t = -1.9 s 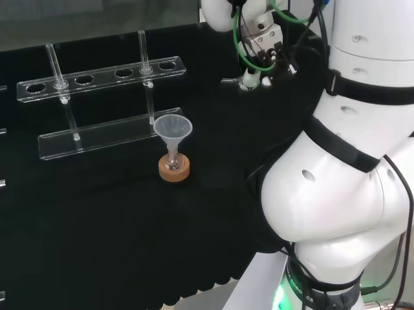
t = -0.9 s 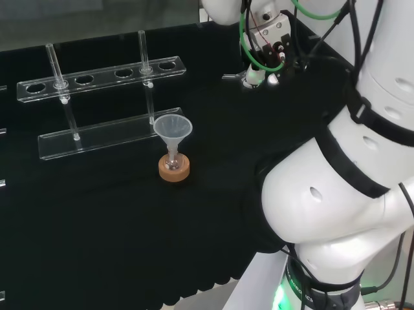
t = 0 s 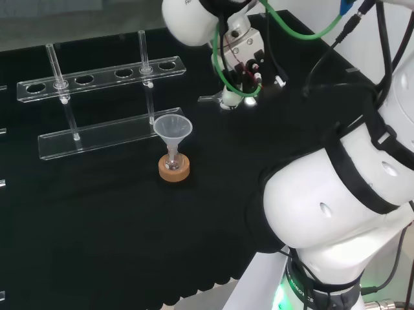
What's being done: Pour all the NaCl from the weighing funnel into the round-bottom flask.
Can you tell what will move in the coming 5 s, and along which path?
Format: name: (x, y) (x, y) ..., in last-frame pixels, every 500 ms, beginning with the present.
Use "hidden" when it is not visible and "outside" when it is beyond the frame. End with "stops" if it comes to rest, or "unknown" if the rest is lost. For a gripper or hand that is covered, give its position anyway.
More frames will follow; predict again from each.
clear glass weighing funnel: (224, 99) (216, 104) (208, 108) (204, 110) (203, 111) (202, 111) (200, 110) (197, 110) (196, 110) (194, 109) (192, 110)
robot's hand: (230, 108) (220, 113) (216, 117) (214, 117) (215, 117) (213, 115) (213, 114) (211, 111) (210, 110) (207, 112) (208, 109)

